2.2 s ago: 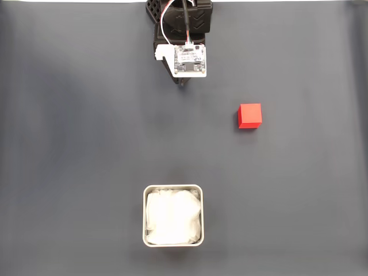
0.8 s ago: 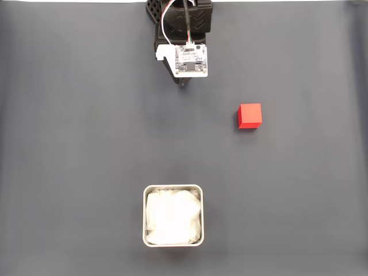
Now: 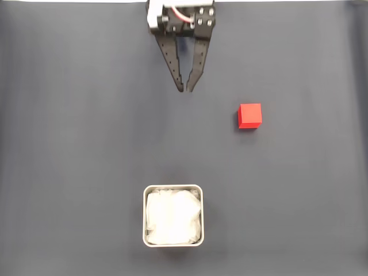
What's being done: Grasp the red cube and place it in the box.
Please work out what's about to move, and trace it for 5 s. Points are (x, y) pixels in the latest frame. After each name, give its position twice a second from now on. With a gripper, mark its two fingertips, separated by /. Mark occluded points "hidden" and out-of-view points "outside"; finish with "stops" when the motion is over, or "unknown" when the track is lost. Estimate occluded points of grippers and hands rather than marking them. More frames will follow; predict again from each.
black robot gripper: (182, 91)/(189, 91) (199, 81)/(207, 80) (231, 74)/(238, 72) (251, 72)/(261, 68) (257, 76)/(287, 62) (252, 92)/(285, 75) (244, 103)/(277, 86) (240, 109)/(273, 94) (239, 114)/(273, 100) (239, 118)/(272, 104) (239, 122)/(272, 108)

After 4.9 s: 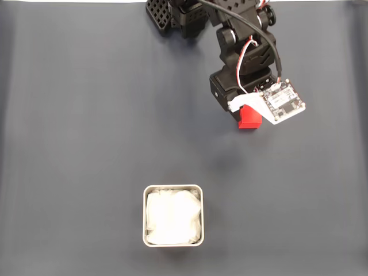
red cube: (250, 116) (250, 116) (254, 115) (257, 114) (257, 114) (257, 114) (257, 117) (257, 122) (257, 127) (247, 141) (232, 161)
black robot gripper: (239, 121)/(271, 108) (240, 123)/(273, 109) (245, 122)/(277, 107) (252, 123)/(282, 105) (252, 123)/(273, 109) (249, 121)/(269, 108) (246, 122)/(268, 110) (245, 127)/(269, 115) (244, 131)/(270, 119) (233, 144)/(262, 135) (217, 162)/(249, 158)

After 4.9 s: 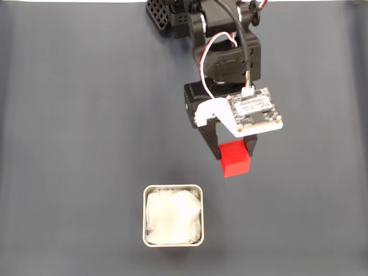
red cube: (234, 158) (218, 180) (201, 195) (185, 207) (181, 214) (177, 216) (171, 217) stops
black robot gripper: (219, 159)/(251, 155) (202, 179)/(234, 179) (185, 193)/(218, 195) (169, 205)/(202, 209) (166, 210)/(198, 215) (162, 212)/(193, 217) (156, 212)/(190, 217) (156, 214)/(216, 209) (155, 217)/(241, 200) (155, 218)/(244, 201) (155, 220)/(222, 206)

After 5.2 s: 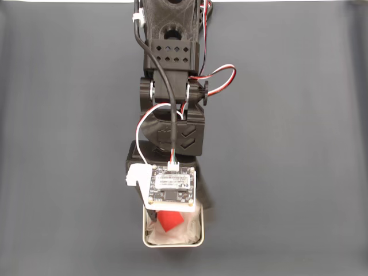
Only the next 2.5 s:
black robot gripper: (155, 221)/(210, 208) (167, 162)/(196, 156) (176, 108)/(184, 109) (176, 84)/(181, 86) stops

